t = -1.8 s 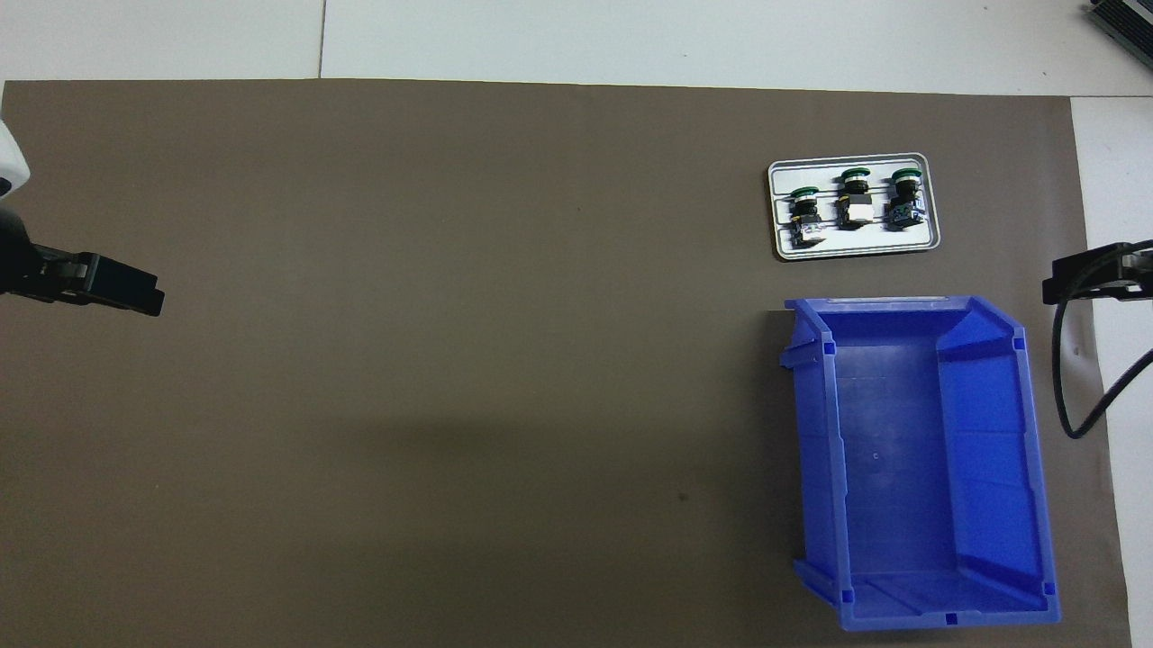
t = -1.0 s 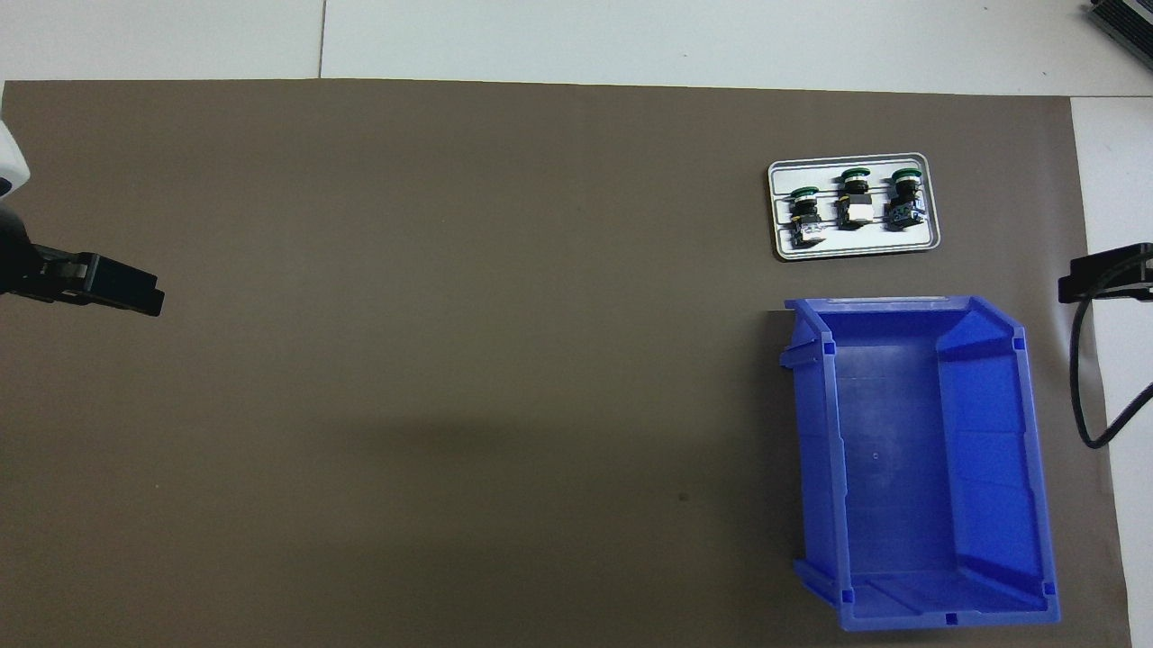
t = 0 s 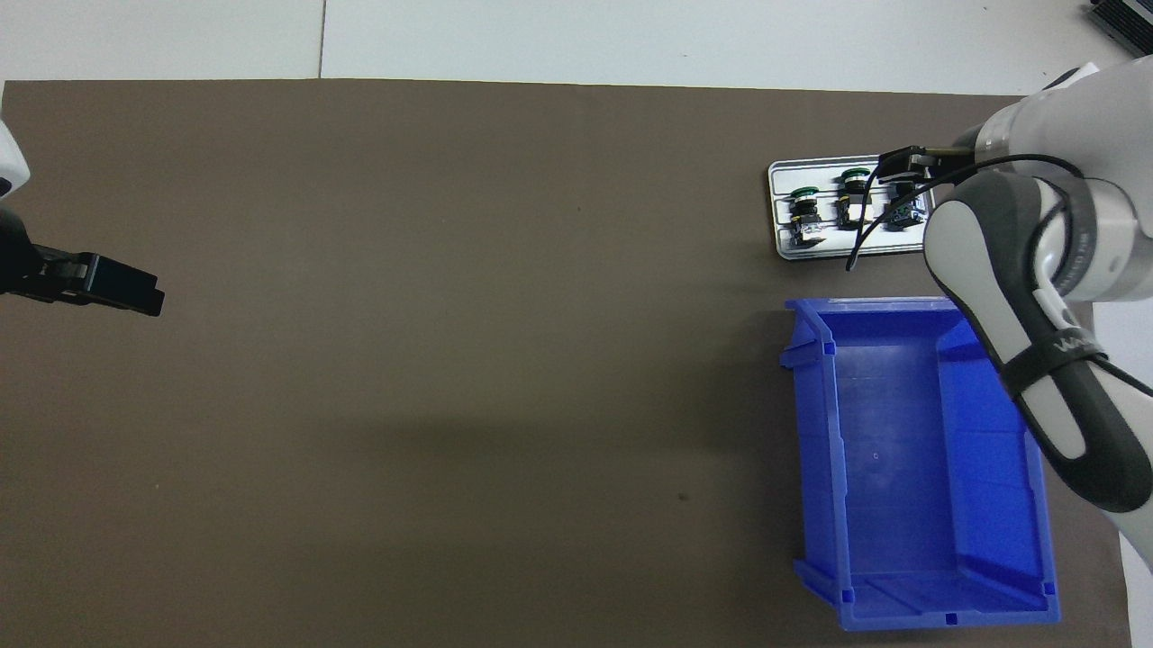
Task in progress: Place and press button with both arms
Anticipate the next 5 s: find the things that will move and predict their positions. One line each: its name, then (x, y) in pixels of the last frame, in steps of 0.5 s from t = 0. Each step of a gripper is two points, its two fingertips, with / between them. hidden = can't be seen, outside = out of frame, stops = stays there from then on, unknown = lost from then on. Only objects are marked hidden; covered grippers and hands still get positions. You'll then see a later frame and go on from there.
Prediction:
green push button: (856, 198) (856, 198) (856, 198) (837, 192) (816, 185) hidden hidden hidden hidden hidden hidden
robot's right gripper: (953, 182)/(883, 176) (891, 188)/(832, 179) (882, 199)/(831, 191) (869, 194)/(842, 190) (873, 173)/(844, 163) (736, 217)/(715, 191) (613, 309)/(605, 279) (544, 356)/(541, 327) (543, 359)/(539, 331) (551, 362)/(536, 303) (667, 285)/(625, 225)

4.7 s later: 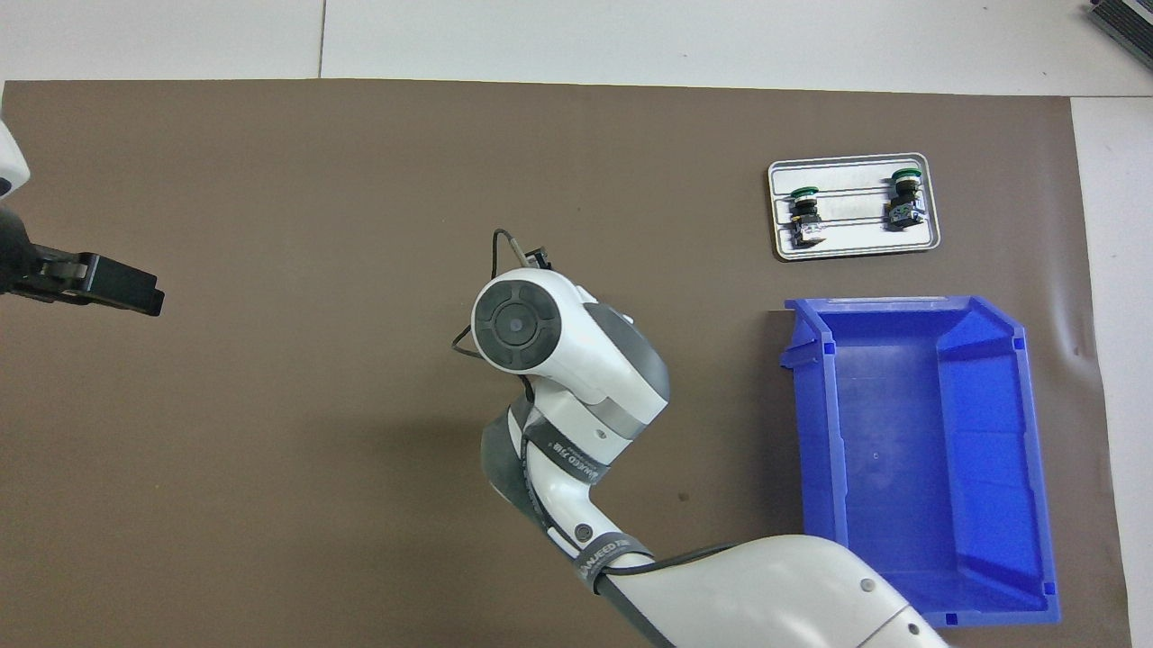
robot's left gripper: (149, 301)/(48, 290) (149, 301)/(48, 290) (149, 301)/(48, 290) (149, 301)/(48, 290) (149, 301)/(48, 290) (160, 303)/(60, 289) (296, 339)/(218, 289) (418, 385)/(373, 317) (513, 373)/(480, 310) (551, 355)/(522, 298) (565, 359)/(537, 306)
robot's right gripper: (574, 336)/(550, 275) (738, 263)/(682, 209) (931, 221)/(851, 192) (1108, 245)/(1011, 230) outside/(1074, 287) (1147, 302)/(1042, 293) (1120, 301)/(1015, 292) stops

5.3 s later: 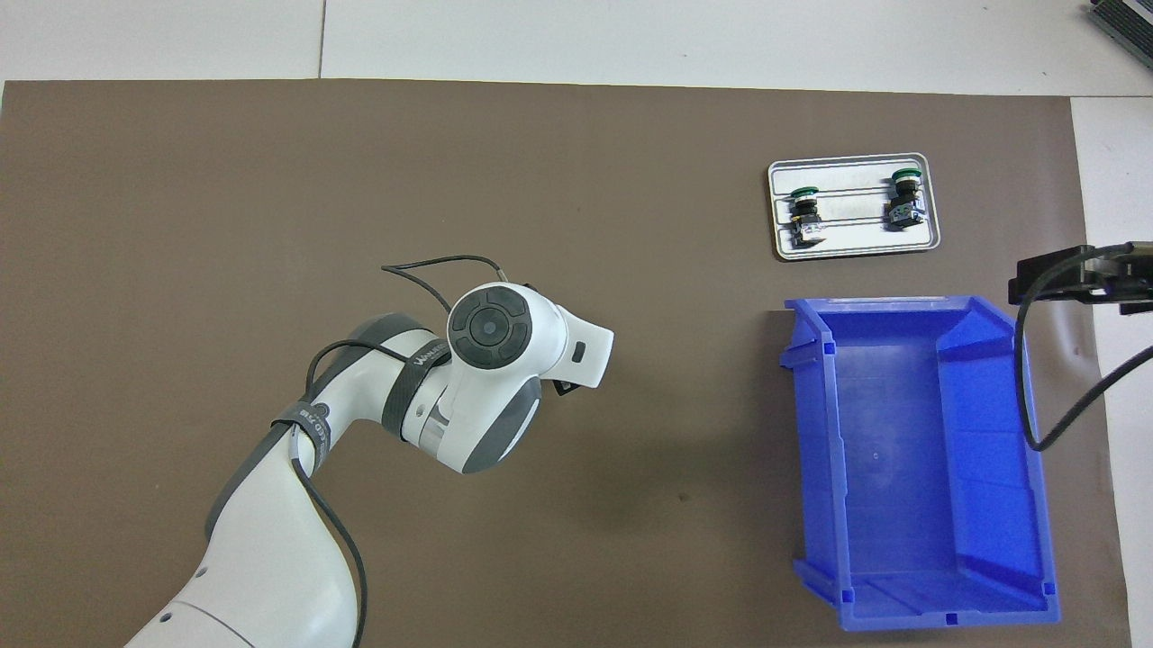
green push button: hidden hidden hidden (450, 324) (430, 312) (397, 288) (403, 276) (446, 290) (473, 315) (475, 345) (469, 359)
robot's left gripper: (570, 364)/(544, 313) (563, 359)/(551, 336) (521, 326)/(507, 303) (472, 333)/(456, 311) (438, 308)/(421, 286) (409, 295)/(394, 273) (416, 278)/(400, 260) (466, 288)/(447, 270) (489, 316)/(472, 297) (491, 350)/(474, 329) (486, 362)/(467, 339)

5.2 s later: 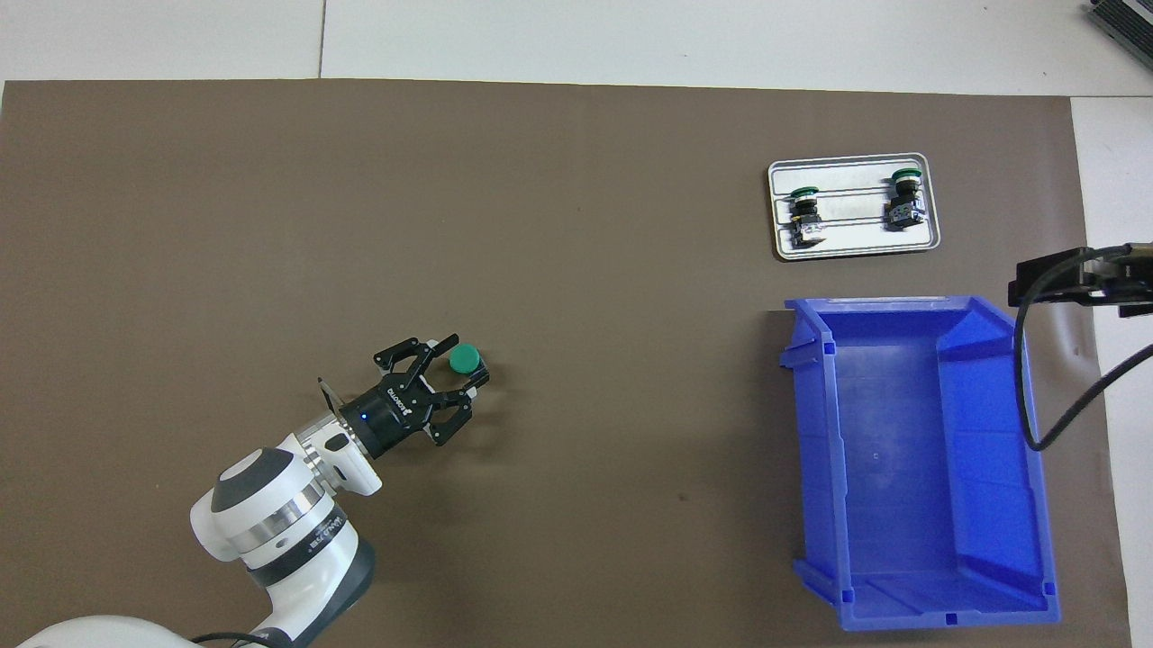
robot's left gripper: (483, 368)/(455, 335) (454, 369)/(411, 329) (441, 372)/(401, 328) (387, 331)/(343, 288) (345, 264)/(299, 224) (335, 231)/(293, 199) (391, 262)/(367, 248) (448, 313)/(447, 312) (459, 369)/(459, 369) (456, 367)/(455, 367) (454, 360)/(453, 360)

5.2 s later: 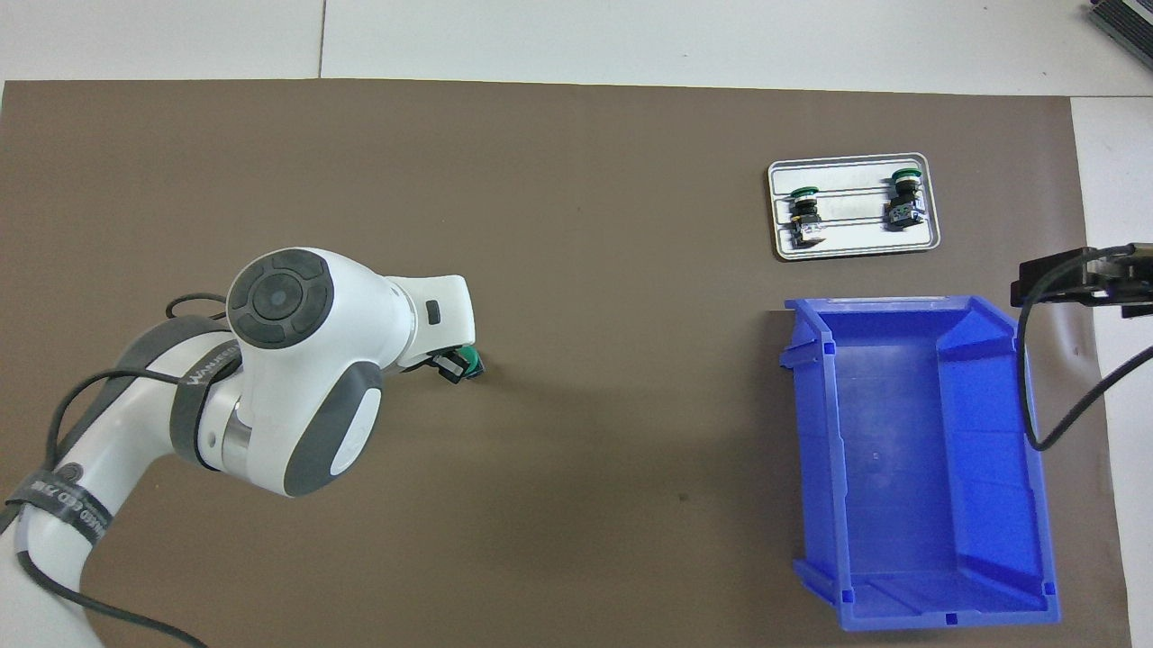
green push button: (467, 362) (467, 362) (467, 362) (467, 362) hidden hidden hidden hidden hidden hidden (898, 282)
robot's left gripper: (444, 348)/(437, 343) (329, 338)/(263, 314) (186, 300)/(97, 280) (145, 269)/(46, 246) (154, 286)/(57, 264) (147, 292)/(50, 271) (133, 291)/(35, 272) stops
robot's right gripper: (1125, 304)/(1020, 294) (1112, 305)/(1007, 294) (846, 296)/(752, 288) (549, 343)/(473, 334) (498, 361)/(431, 359) (498, 360)/(450, 360) (491, 353)/(451, 353) (482, 352)/(459, 352) (527, 310)/(502, 308) (761, 208)/(731, 206) (929, 268)/(901, 269)

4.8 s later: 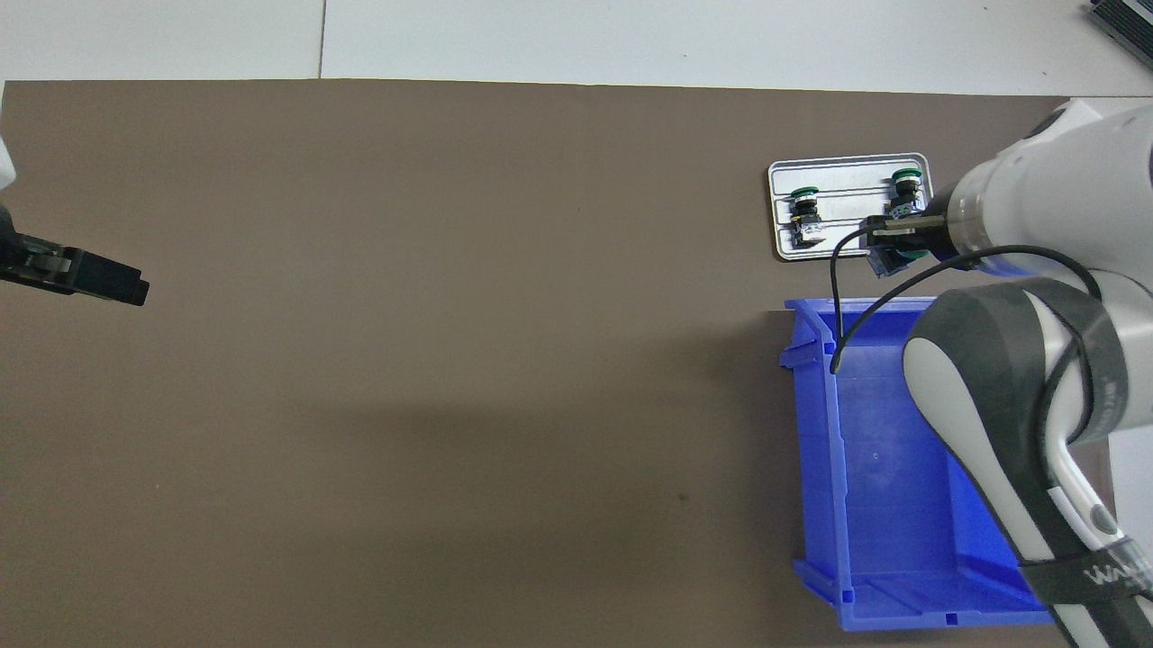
green push button: (895, 256) (904, 335) (898, 370) stops
robot's right gripper: (913, 238)/(882, 239) (934, 334)/(909, 335) (905, 363)/(882, 363) (924, 361)/(870, 362) (986, 324)/(910, 324) (1093, 297)/(997, 291) outside/(1082, 292) outside/(1061, 297) outside/(1056, 300) (1148, 308)/(1042, 301) (1147, 306)/(1042, 304)

